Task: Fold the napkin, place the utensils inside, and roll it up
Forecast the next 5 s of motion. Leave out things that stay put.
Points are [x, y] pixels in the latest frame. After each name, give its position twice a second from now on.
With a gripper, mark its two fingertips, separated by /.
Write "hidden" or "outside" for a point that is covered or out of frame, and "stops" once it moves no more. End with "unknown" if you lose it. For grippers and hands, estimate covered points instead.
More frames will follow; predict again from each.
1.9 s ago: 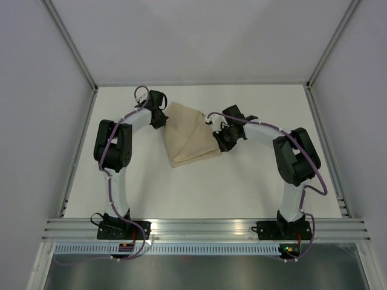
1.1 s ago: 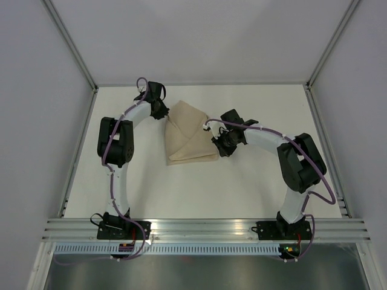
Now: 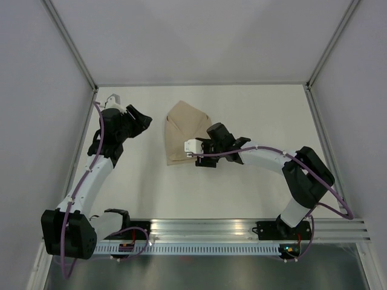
beige cloth napkin: [189, 134] [189, 134] [189, 134] [189, 134] [189, 133] [189, 133] [189, 133] [189, 133] [189, 133] [191, 136] [195, 141]
robot's left gripper: [142, 123]/[150, 118] [142, 124]/[150, 120] [143, 126]/[151, 122] [144, 126]/[151, 122] [144, 127]/[152, 123] [145, 128]/[153, 124] [146, 129]/[154, 125] [149, 129]/[157, 126] [156, 131]/[163, 129] [170, 139]/[173, 140] [158, 144]/[161, 145]
robot's right gripper: [202, 162]/[202, 149] [191, 168]/[189, 154] [190, 163]/[189, 152] [191, 160]/[190, 150] [195, 160]/[195, 149] [198, 157]/[198, 145] [198, 158]/[197, 149] [198, 155]/[197, 152] [198, 154]/[198, 153] [200, 156]/[199, 155] [205, 165]/[205, 164]

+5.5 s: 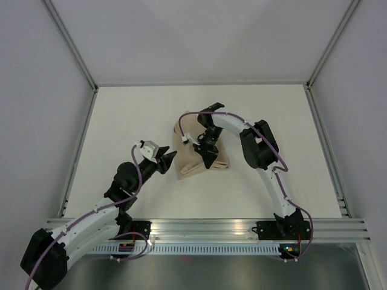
beige cloth napkin: [198, 146] [198, 146] [198, 146] [198, 146] [198, 146] [199, 145] [202, 144] [203, 144] [205, 144] stops
robot's left gripper: [170, 146]/[176, 150] [198, 159]/[202, 166] [205, 160]/[209, 169] [205, 164]/[208, 172] [203, 161]/[207, 170] [203, 160]/[206, 169] [207, 165]/[207, 165] [209, 166]/[209, 166] [211, 166]/[211, 166] stops
robot's right gripper: [207, 168]/[206, 167] [206, 168]/[206, 167] [206, 168]/[206, 167] [206, 167]/[206, 167] [207, 167]/[207, 166] [207, 167]/[207, 166] [209, 167]/[209, 166] [212, 168]/[212, 163] [216, 159]/[217, 151] [228, 146]/[232, 138] [233, 154]/[236, 142]

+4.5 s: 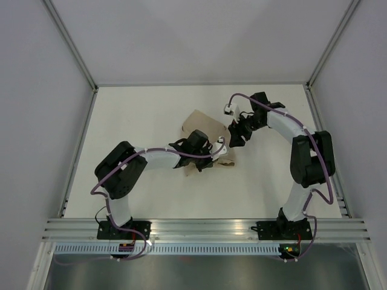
robot's left gripper: [212, 166]/[212, 166] [212, 165]/[212, 165] [215, 166]/[215, 166] [215, 168]/[215, 168] [215, 169]/[215, 169] [214, 168]/[214, 169] [206, 150]/[207, 151] [186, 151]/[189, 153] [201, 153]/[205, 158] [214, 159]/[218, 167] [214, 164]/[217, 173]
robot's right gripper: [230, 146]/[233, 138] [232, 156]/[235, 144] [220, 169]/[220, 154] [221, 172]/[219, 159] [217, 169]/[216, 161] [217, 168]/[217, 167] [217, 168]/[217, 167] stops

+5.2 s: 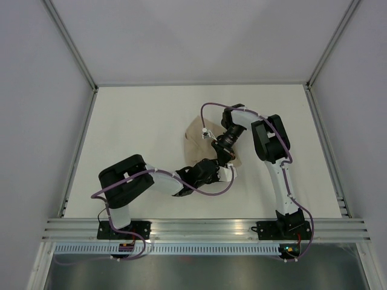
beige cloth napkin: [210, 147] [211, 146] [214, 145] [216, 146] [218, 151] [218, 154] [218, 155] [219, 155] [220, 153] [225, 151] [227, 152]
robot's left gripper: [214, 161]/[217, 170] [217, 168]/[217, 168] [218, 168]/[218, 168] [220, 169]/[220, 170] [221, 173]/[221, 173] [221, 176]/[221, 176] [222, 177]/[222, 177] [222, 177]/[222, 177] [218, 164]/[220, 165] [202, 142]/[205, 144] [210, 151]/[214, 157]
robot's right gripper: [219, 169]/[219, 169] [220, 168]/[220, 168] [221, 169]/[221, 166] [226, 145]/[231, 139] [243, 147]/[249, 139] [234, 175]/[236, 161] [226, 186]/[225, 174] [224, 177]/[224, 174] [224, 177]/[223, 175] [228, 171]/[228, 170] [232, 172]/[232, 171]

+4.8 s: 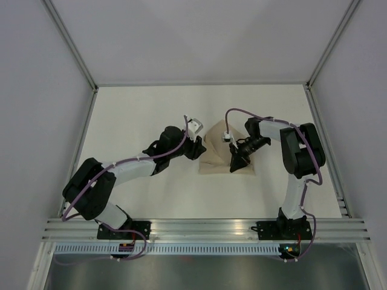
robot's left gripper: [202, 145]/[206, 149] [223, 164]/[225, 171] [228, 167]/[229, 175] [230, 172]/[231, 176] [233, 172]/[233, 172] [234, 171]/[234, 172] [234, 171]/[234, 172] [234, 173]/[235, 173] [235, 174]/[235, 175] [233, 171]/[234, 172] [223, 151]/[225, 152]
robot's right gripper: [231, 171]/[230, 170] [233, 174]/[233, 174] [233, 175]/[233, 174] [233, 175]/[233, 174] [235, 163]/[237, 157] [256, 145]/[263, 139] [248, 171]/[253, 159] [240, 178]/[243, 164] [237, 176]/[238, 166] [236, 171]/[237, 168] [236, 166]/[236, 163]

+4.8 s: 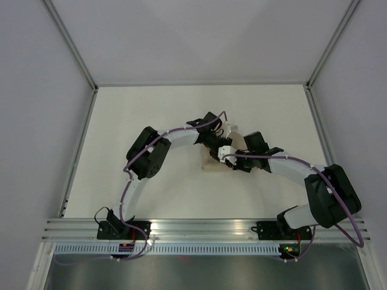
beige cloth napkin: [230, 149] [231, 149] [231, 149] [231, 149] [231, 149] [231, 149] [230, 148] [227, 147] [222, 151] [220, 157] [218, 163]
robot's left gripper: [229, 165]/[231, 165] [218, 140]/[220, 141] [215, 144]/[220, 148] [226, 160]/[229, 169] [226, 159]/[228, 169] [231, 161]/[231, 166] [230, 163]/[230, 164] [228, 163]/[228, 164] [221, 164]/[221, 165] [221, 171]/[221, 171] [221, 179]/[221, 179]
robot's right gripper: [234, 167]/[234, 165] [236, 165]/[236, 163] [235, 164]/[235, 163] [235, 164]/[235, 163] [235, 165]/[235, 163] [235, 165]/[235, 163] [235, 166]/[236, 159] [240, 143]/[246, 135] [244, 140]/[251, 132] [244, 158]/[248, 145] [230, 179]/[229, 164]

